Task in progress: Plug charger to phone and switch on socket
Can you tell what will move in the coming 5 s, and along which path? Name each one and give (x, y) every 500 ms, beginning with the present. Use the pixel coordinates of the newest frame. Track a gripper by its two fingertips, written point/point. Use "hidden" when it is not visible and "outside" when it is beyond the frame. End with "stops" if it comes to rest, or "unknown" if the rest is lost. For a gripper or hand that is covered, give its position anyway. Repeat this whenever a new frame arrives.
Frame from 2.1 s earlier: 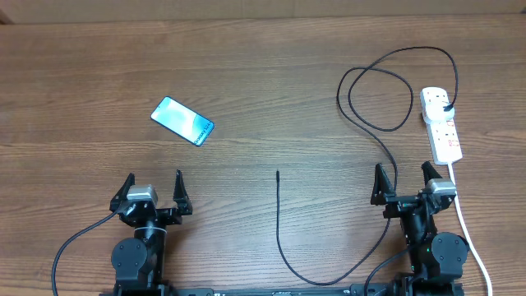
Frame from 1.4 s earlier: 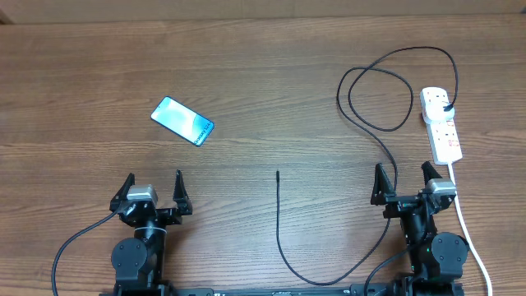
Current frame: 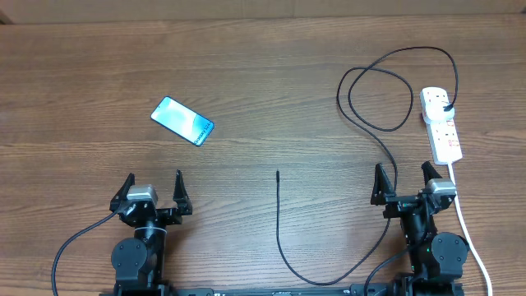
robot's left gripper: (134, 176)/(178, 173) (135, 176)/(179, 173) (138, 177)/(182, 175) (127, 167)/(175, 165) (125, 140)/(173, 137) (132, 122)/(178, 119) (152, 110)/(196, 109) (157, 111)/(200, 109) (157, 110)/(200, 108) (157, 114)/(200, 110) (158, 122)/(197, 106)

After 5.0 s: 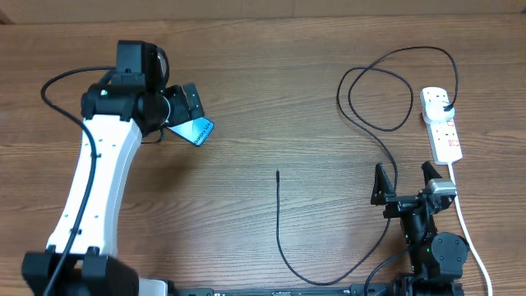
robot's left gripper: (158, 122)/(197, 106) (163, 130)/(197, 106) (166, 133)/(192, 101) (171, 133)/(195, 103) (171, 134)/(193, 105) (166, 132)/(189, 104) (165, 127)/(187, 99) (168, 133)/(189, 106) stops

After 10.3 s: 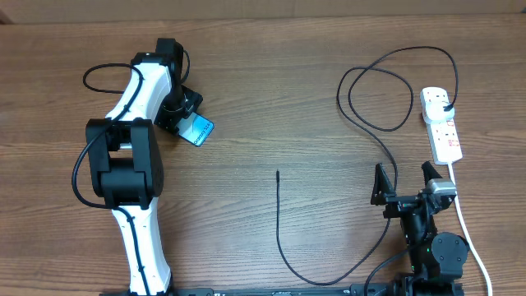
blue-screen smartphone: (182, 121) (184, 114) (185, 108) (186, 101) (220, 85) (240, 76) (248, 71) stops
robot's left gripper: (177, 133)/(192, 113) (177, 133)/(192, 113) (176, 128)/(191, 108) (180, 109)/(196, 87) (219, 98)/(230, 71) (240, 88)/(246, 57) (246, 82)/(249, 49) stops

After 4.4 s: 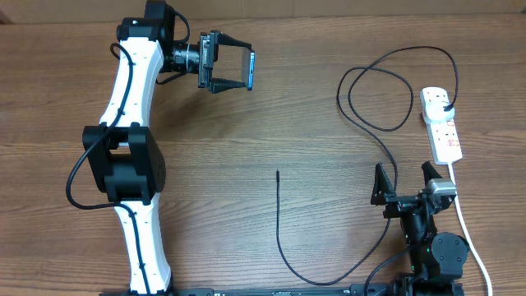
blue-screen smartphone: (250, 70) (250, 70) (250, 70) (247, 76) (244, 85) (240, 98) (235, 111) (235, 111) (239, 108) (254, 109) (271, 115)
robot's left gripper: (247, 79)/(250, 46) (247, 80)/(250, 46) (247, 80)/(250, 46) (247, 84)/(251, 52) (241, 101)/(252, 72) (234, 123)/(251, 99) (229, 124)/(248, 102) (229, 123)/(248, 102) (231, 118)/(249, 96) (248, 120)/(265, 97) (264, 125)/(281, 103)
robot's right gripper: (381, 165)/(424, 163) (381, 165)/(424, 163) (381, 165)/(424, 163) (381, 165)/(424, 163) (381, 165)/(424, 163) (381, 165)/(424, 163) (376, 166)/(418, 160) (377, 139)/(419, 132) (356, 86)/(374, 97) (336, 94)/(345, 118) (296, 114)/(310, 136)

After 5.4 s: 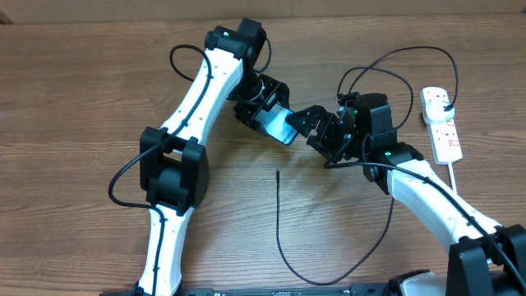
blue-screen smartphone: (274, 120) (286, 127) (291, 127) (296, 127) (298, 128) (299, 129) (300, 129) (300, 129) (305, 128) (312, 126) (312, 123)
robot's left gripper: (269, 131)/(287, 109) (281, 137)/(298, 114) (288, 138)/(305, 115) (293, 139)/(310, 115) (294, 139)/(311, 115) (295, 140)/(313, 116) (296, 139)/(313, 115) (296, 139)/(313, 115) (293, 143)/(316, 110) (282, 132)/(306, 100) (283, 107)/(305, 72)
robot's right gripper: (289, 120)/(309, 139) (292, 124)/(310, 139) (296, 126)/(308, 136) (301, 130)/(308, 136) (303, 131)/(307, 134) (305, 131)/(307, 133) (305, 132)/(306, 133) (306, 132)/(306, 132) (307, 132)/(307, 132) (319, 127)/(319, 127) (317, 115)/(317, 115)

